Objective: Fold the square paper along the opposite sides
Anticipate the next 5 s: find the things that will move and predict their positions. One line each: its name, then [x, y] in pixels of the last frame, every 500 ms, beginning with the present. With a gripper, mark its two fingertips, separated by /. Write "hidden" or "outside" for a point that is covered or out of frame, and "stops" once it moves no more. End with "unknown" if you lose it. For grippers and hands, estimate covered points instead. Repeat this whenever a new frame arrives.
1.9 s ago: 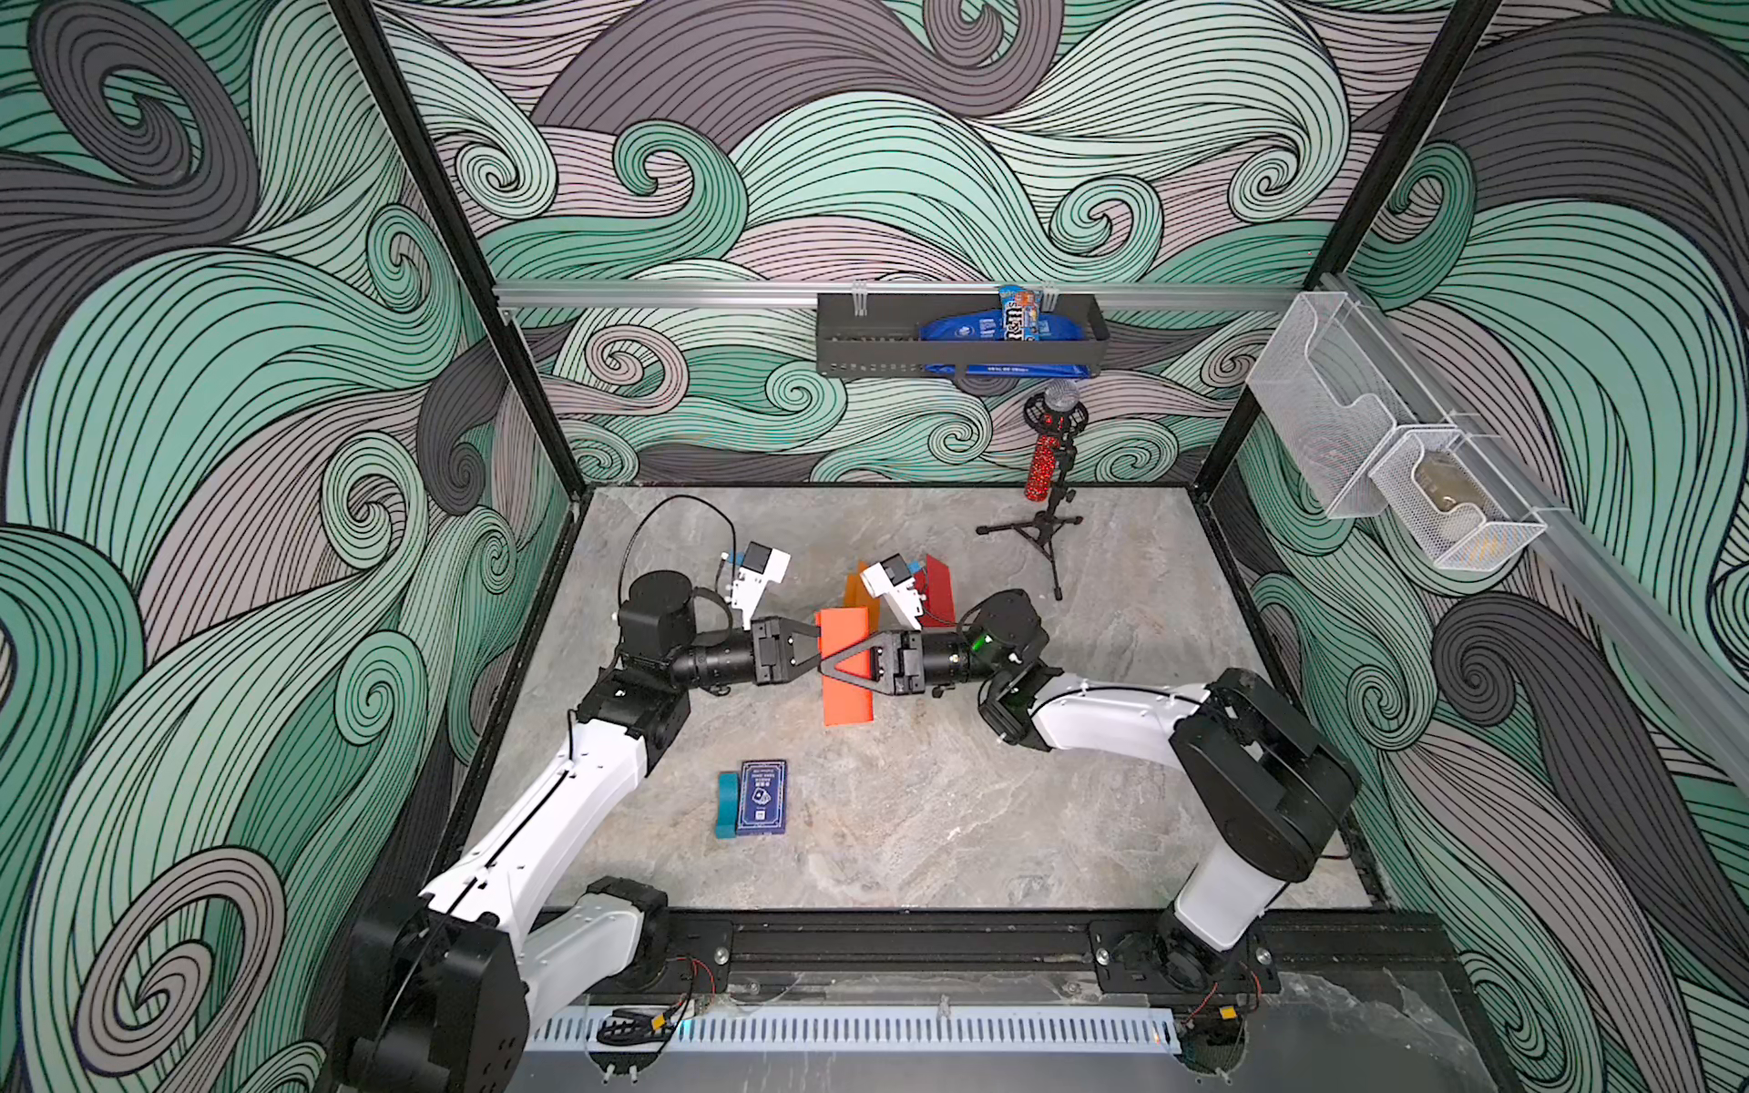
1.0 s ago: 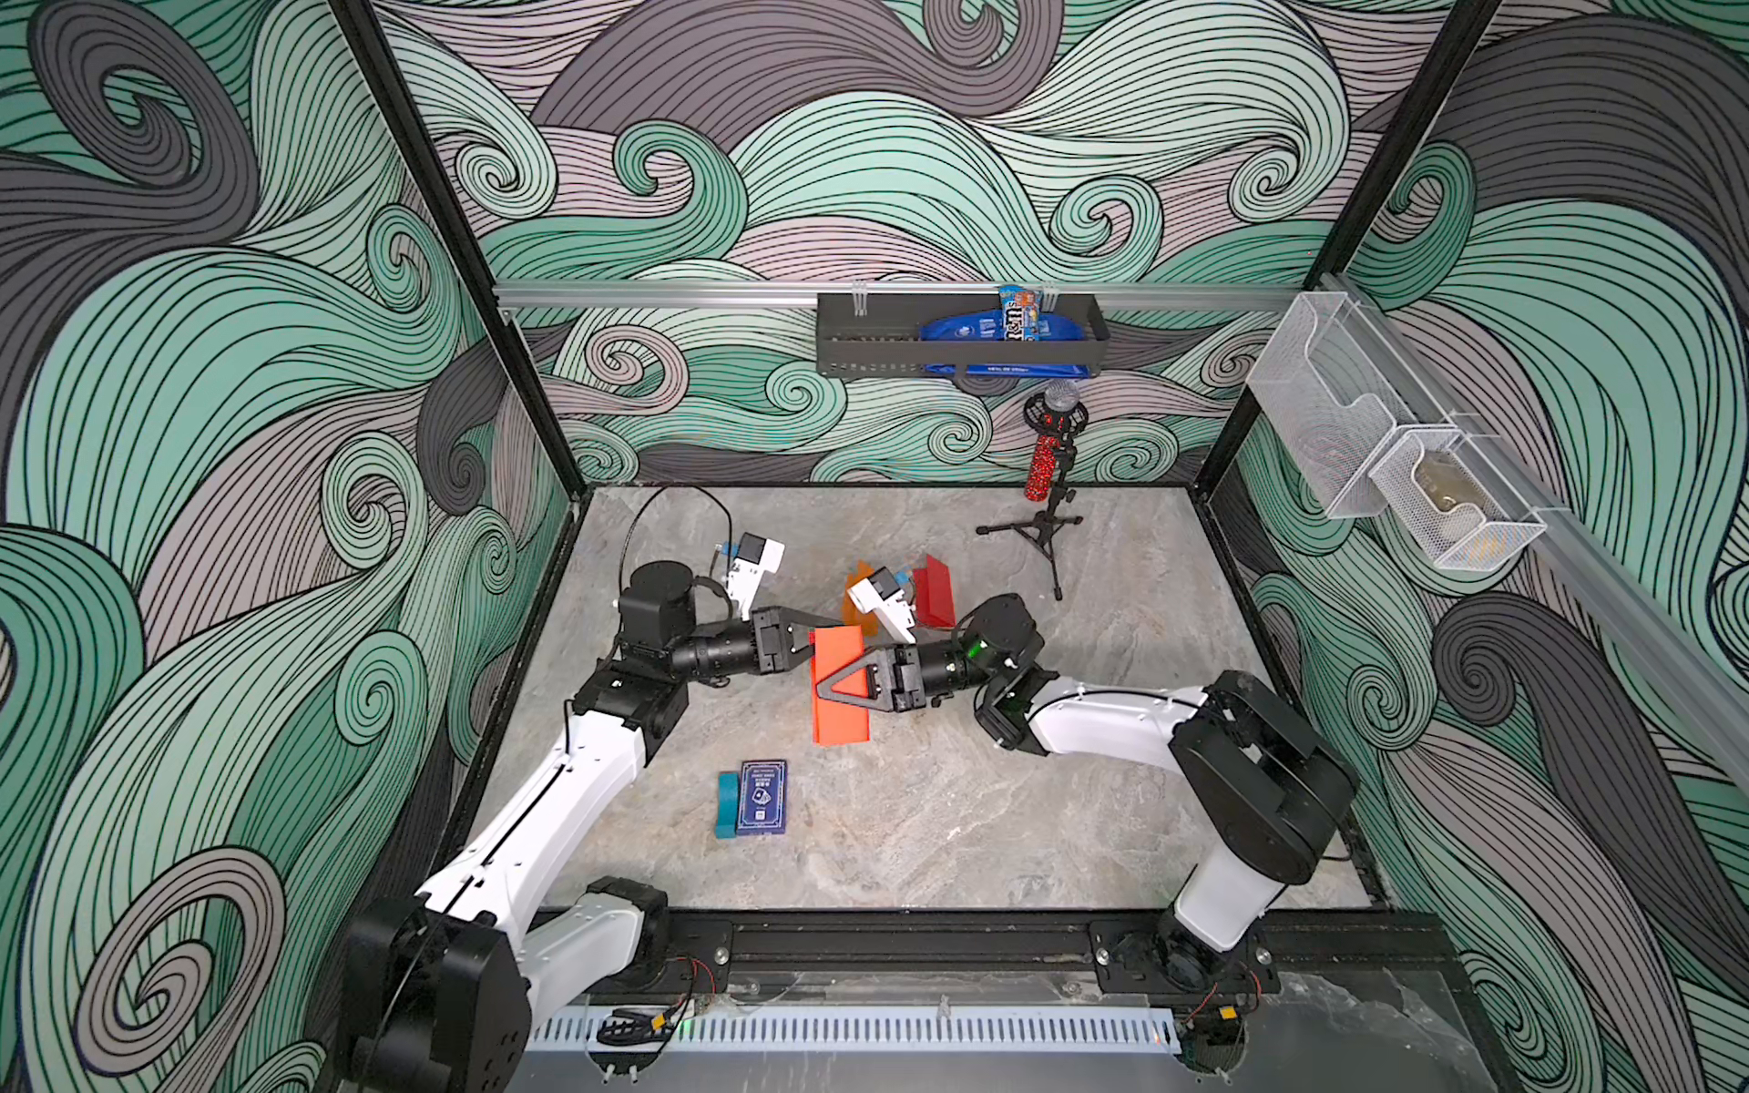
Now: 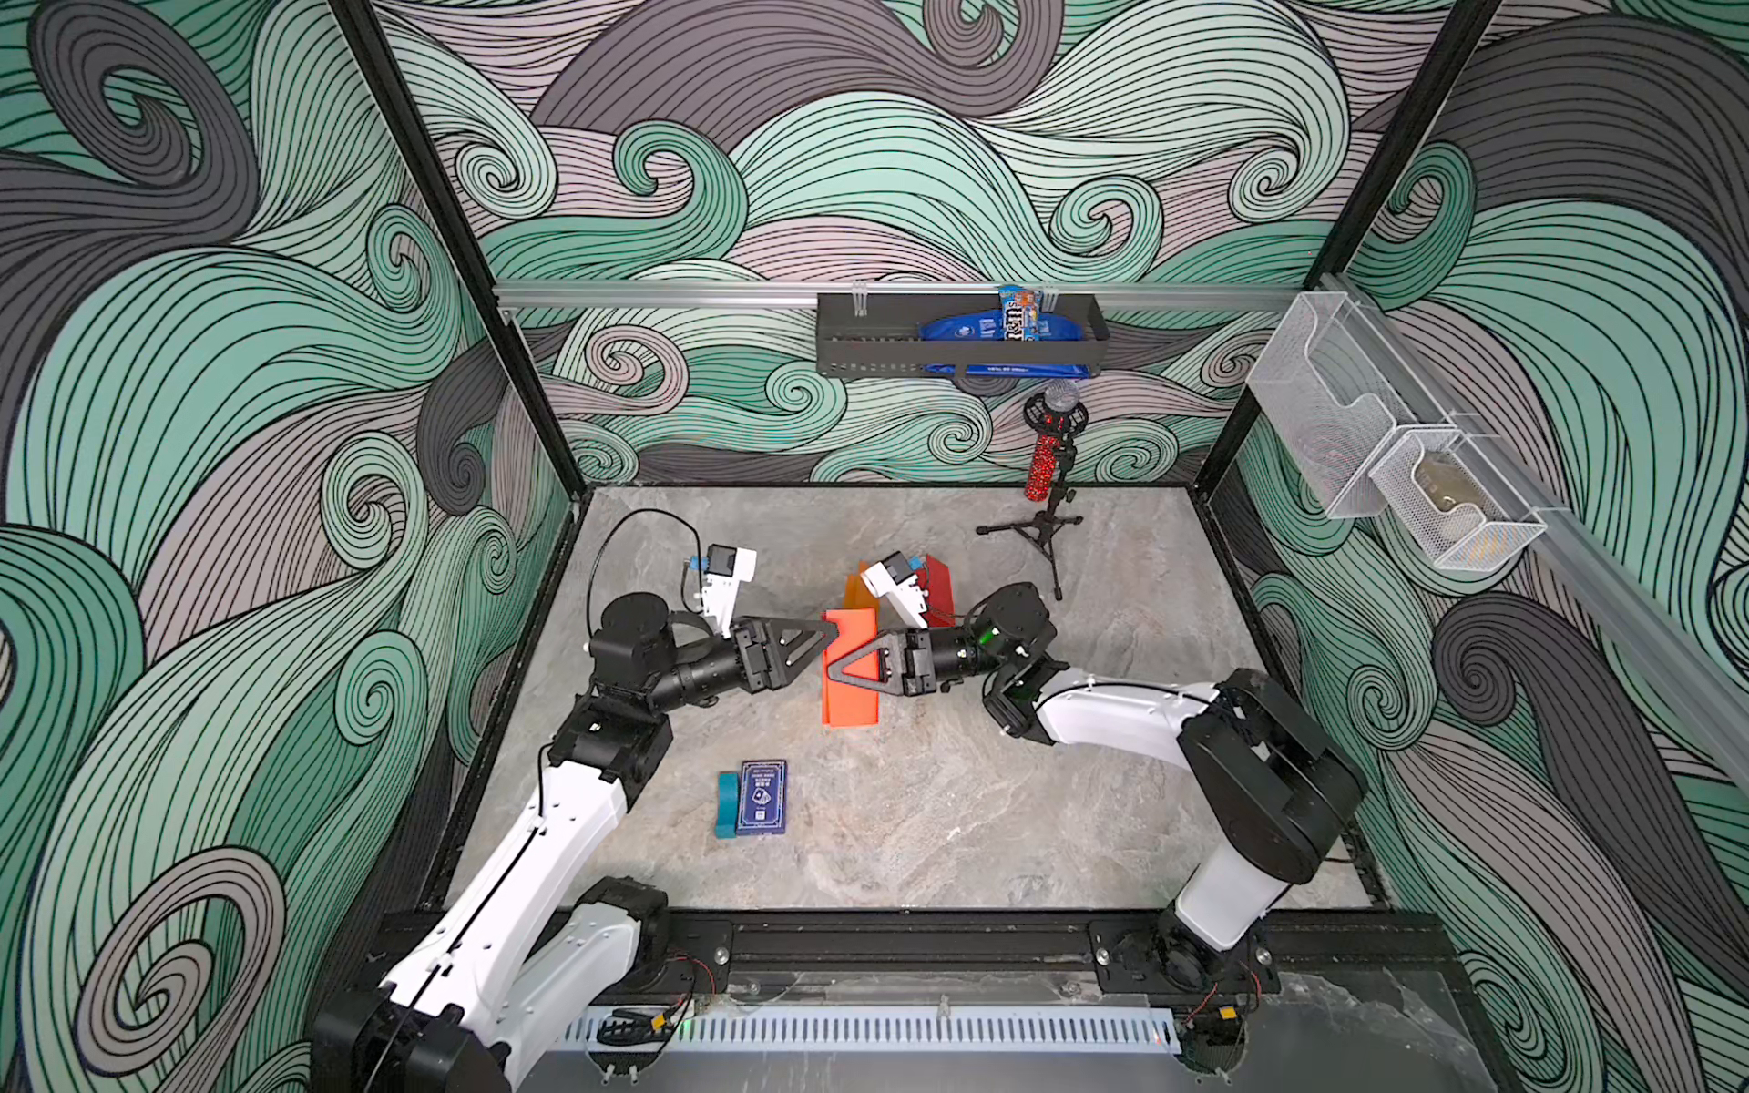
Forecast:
red folded paper: [850, 667] [851, 672] [853, 678] [865, 714] [877, 750] [878, 757] [877, 757] stops
robot's left gripper: [814, 627]/[835, 630] [840, 636]/[842, 637] [847, 651]/[849, 651] [882, 709]/[884, 709] [880, 732]/[882, 732] [880, 730]/[881, 730] [879, 730]/[881, 730] [875, 725]/[883, 725] [875, 724]/[877, 724] stops
robot's right gripper: [828, 670]/[826, 669] [829, 670]/[827, 669] [915, 700]/[915, 663] [918, 758]/[930, 728] [891, 769]/[897, 755] [886, 766]/[891, 754] [879, 757]/[882, 750] [872, 754]/[874, 748] [870, 754]/[873, 748] [876, 749]/[878, 744] [881, 766]/[882, 763]

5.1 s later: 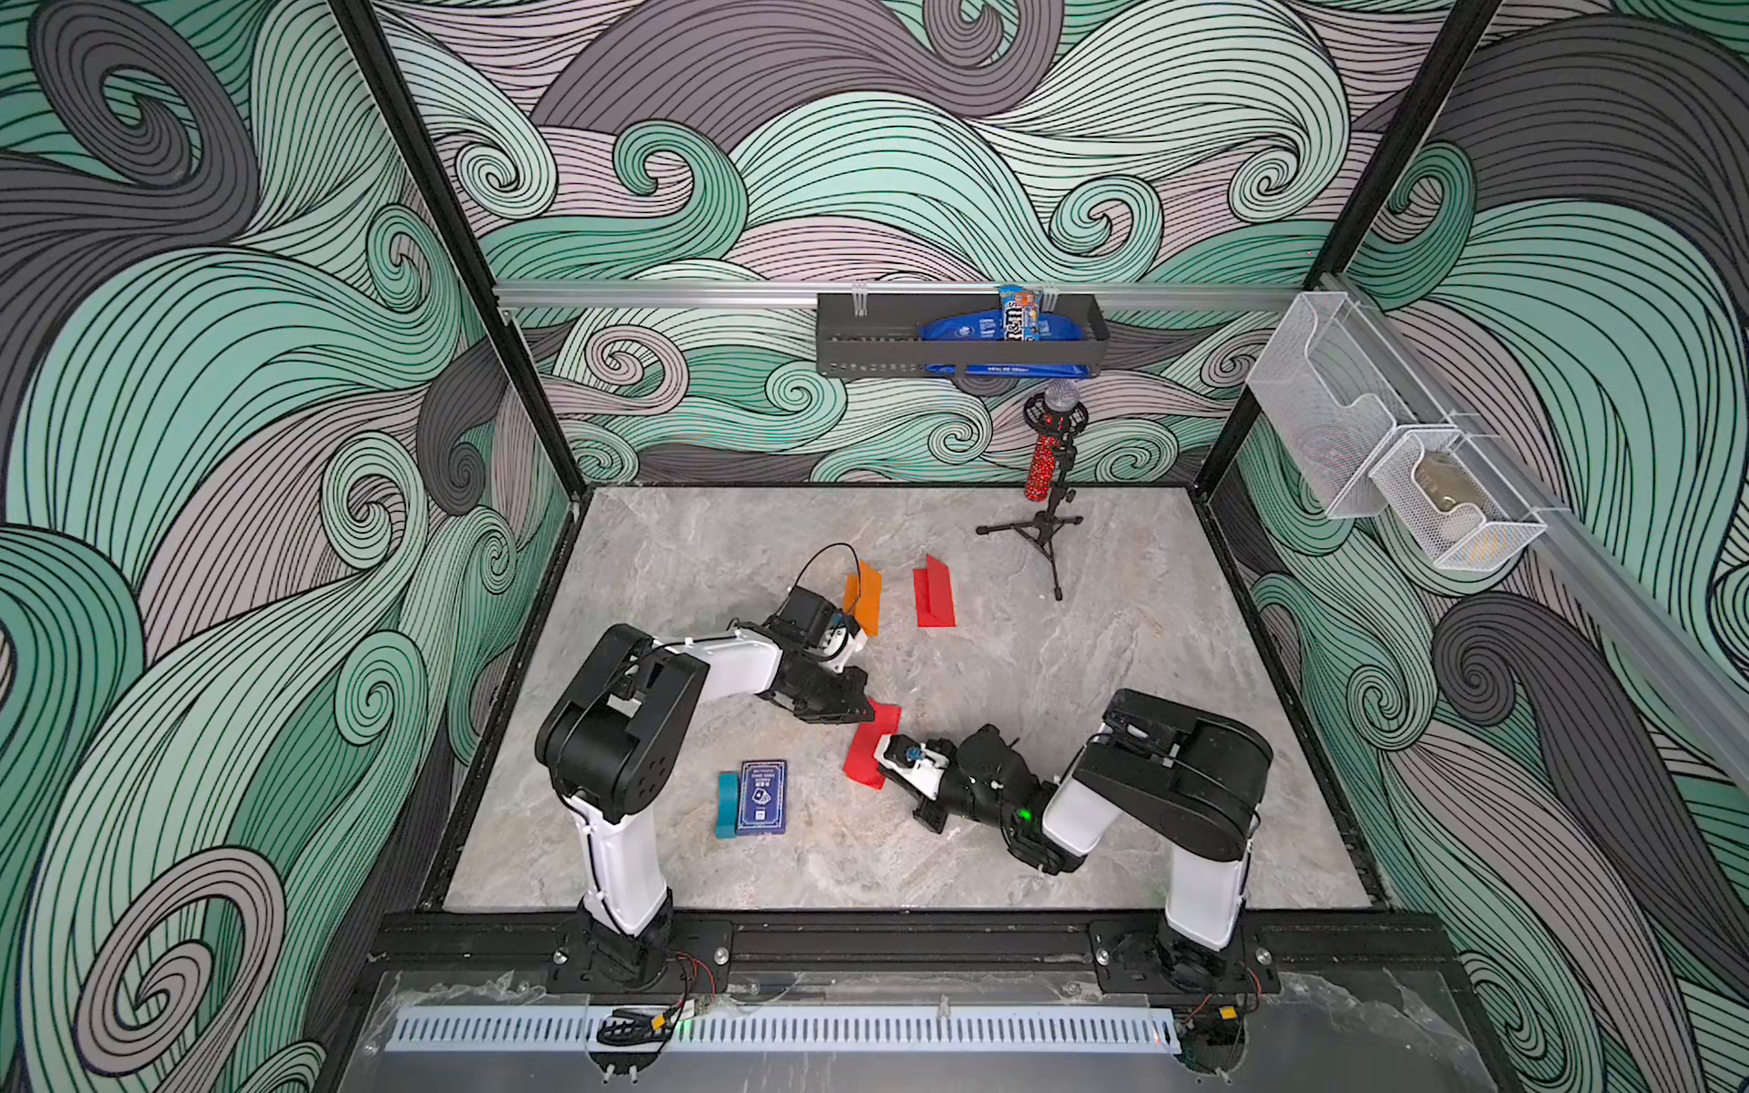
robot's right gripper: [880, 772]/[881, 769] [886, 806]/[886, 804] [872, 733]/[873, 731] [868, 722]/[869, 721] [882, 712]/[883, 711] [895, 707]/[896, 706] [868, 745]/[869, 742] [867, 746]/[868, 743] [869, 746]/[870, 744] [856, 746]/[857, 743] [871, 759]/[872, 756]

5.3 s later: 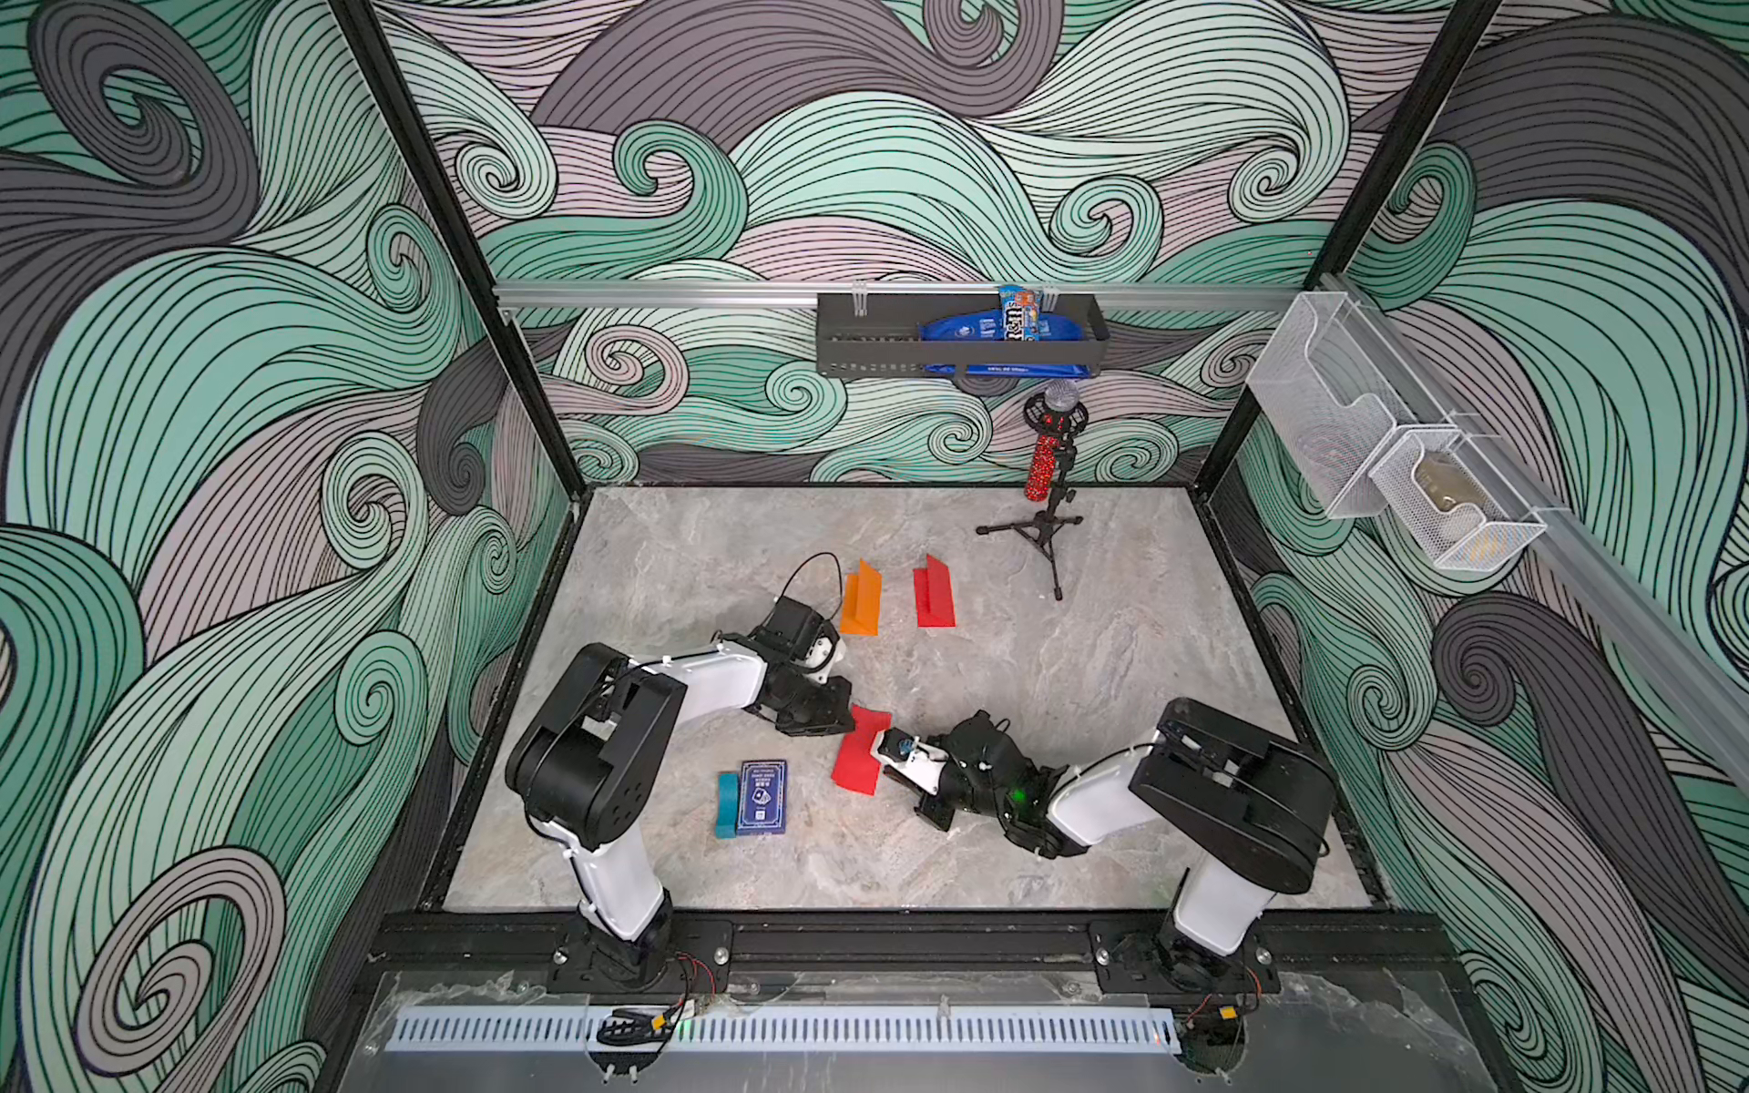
robot's right gripper: [886, 774]/[888, 770] [867, 763]/[868, 761] [863, 779]/[863, 777] [868, 792]/[869, 791] [883, 814]/[884, 810] [853, 724]/[855, 720] [870, 726]/[871, 724] [884, 714]/[885, 712] [842, 722]/[843, 718] [853, 734]/[854, 732] [867, 725]/[868, 723]

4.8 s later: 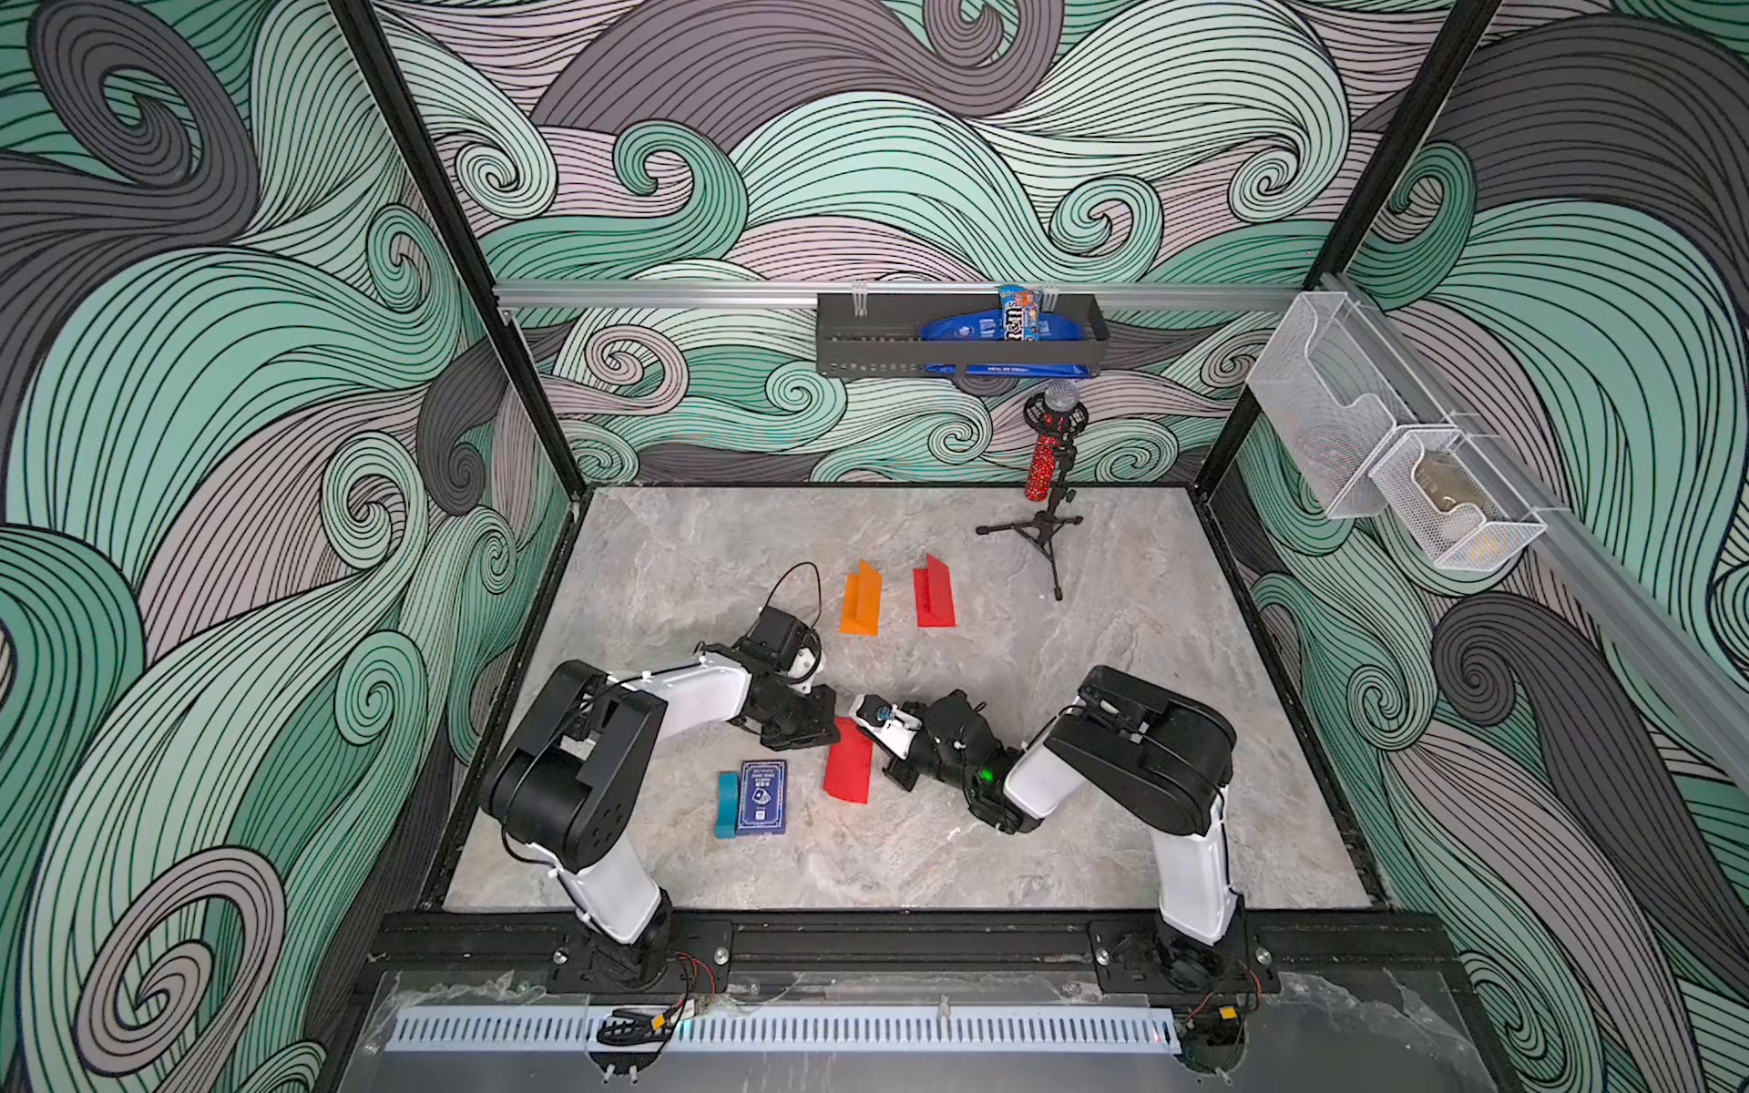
red folded paper: [847, 760] [847, 760] [847, 760] [848, 758] [850, 757] [850, 757] [850, 754] [850, 754] [850, 754] [864, 709] [874, 677]
robot's left gripper: [834, 740]/[836, 739] [834, 740]/[836, 739] [836, 739]/[838, 739] [840, 733]/[842, 733] [838, 733]/[840, 733] [838, 733]/[840, 733] [836, 731]/[839, 731] [835, 731]/[837, 730] [835, 730]/[837, 730] [843, 714]/[845, 713] [876, 638]/[877, 637]
robot's right gripper: [862, 727]/[863, 725] [881, 716]/[882, 715] [863, 723]/[865, 719] [849, 758]/[850, 755] [852, 781]/[853, 779] [854, 800]/[855, 798] [860, 836]/[862, 830] [843, 727]/[847, 717] [872, 728]/[877, 719] [901, 703]/[917, 685] [908, 656]/[923, 650]

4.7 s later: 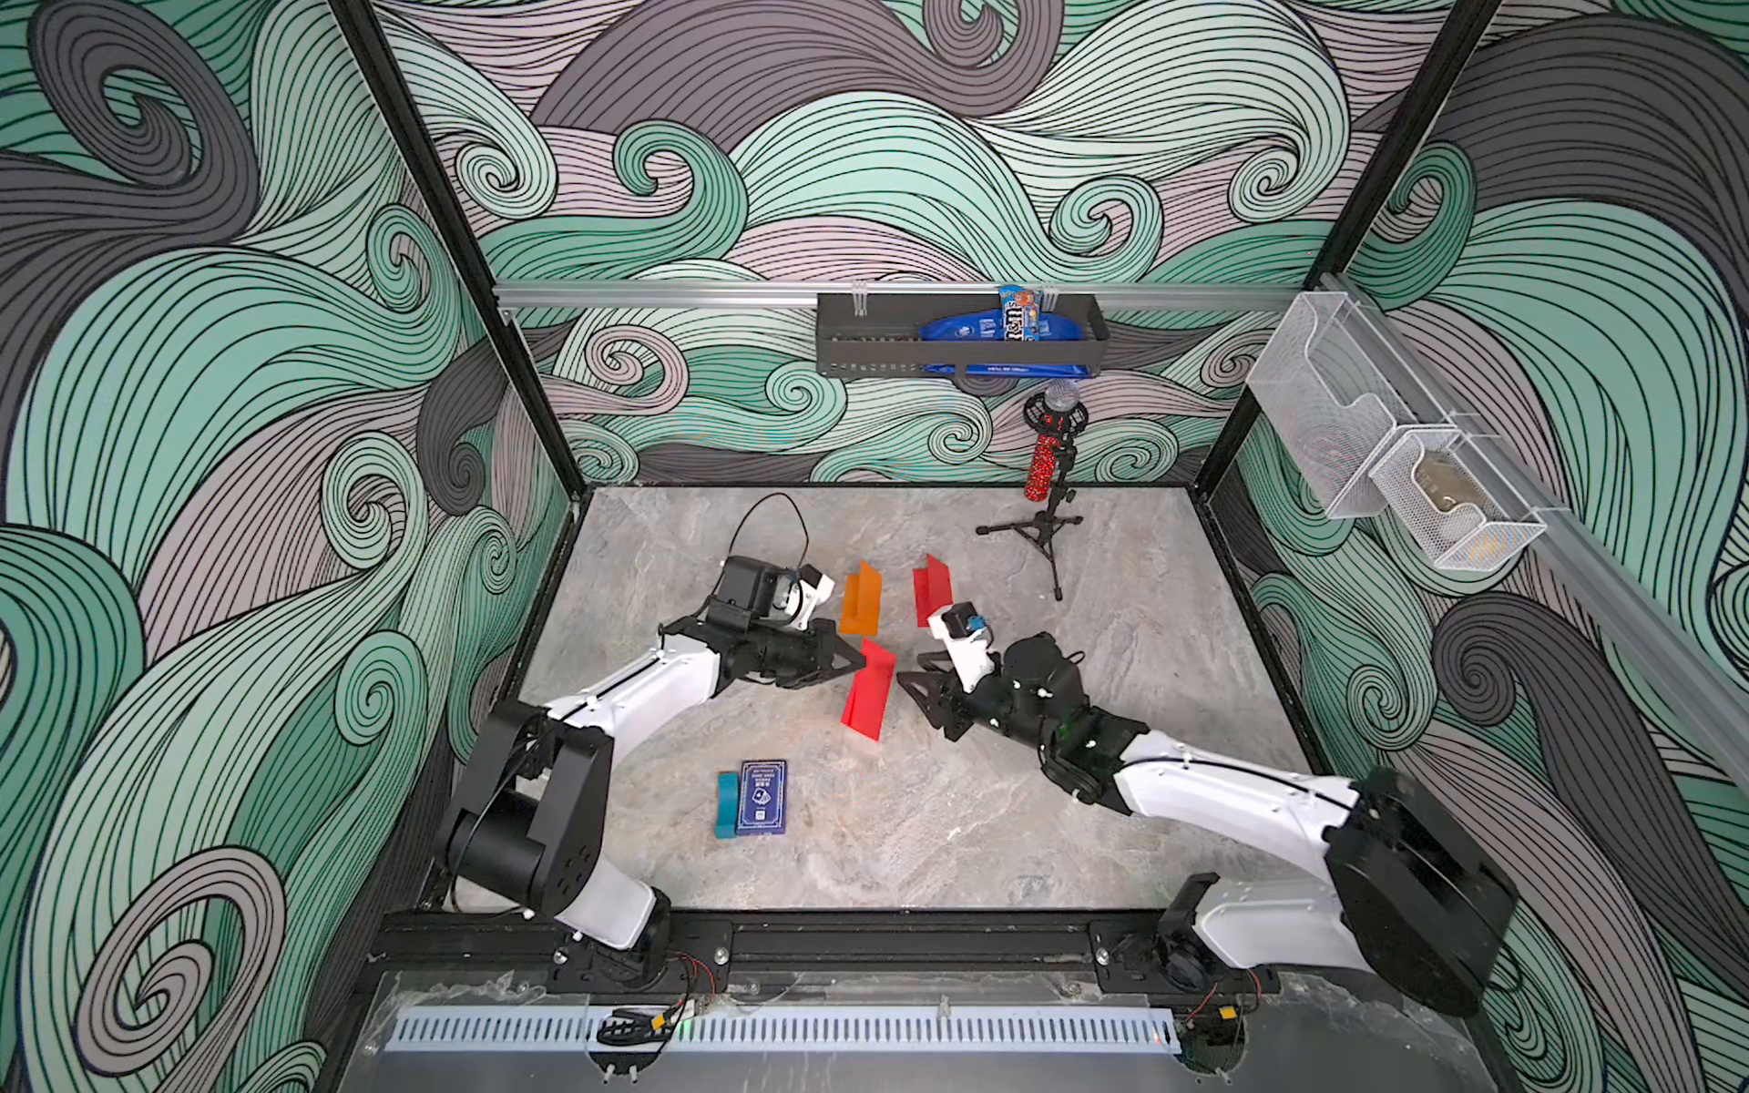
red folded paper: [869, 691] [878, 667] [885, 647] [897, 636] [932, 599] [867, 600] [802, 601] [779, 605] stops
robot's left gripper: [862, 663]/[863, 662] [874, 627]/[875, 626] [871, 624]/[872, 623] [867, 626]/[870, 623] [829, 645]/[851, 635] [774, 667]/[804, 658] [763, 672]/[794, 663] [759, 672]/[791, 662] [739, 660]/[790, 646] [672, 659]/[741, 650] [652, 630]/[718, 626]
robot's right gripper: [898, 676]/[918, 660] [910, 651]/[921, 652] [902, 652]/[905, 654] [902, 647]/[902, 647] [959, 609]/[960, 610] [825, 614]/[826, 614] [792, 593]/[797, 594] [792, 599]/[802, 600] [780, 572]/[798, 572] [997, 627]/[1061, 603] [1107, 646]/[1177, 652]

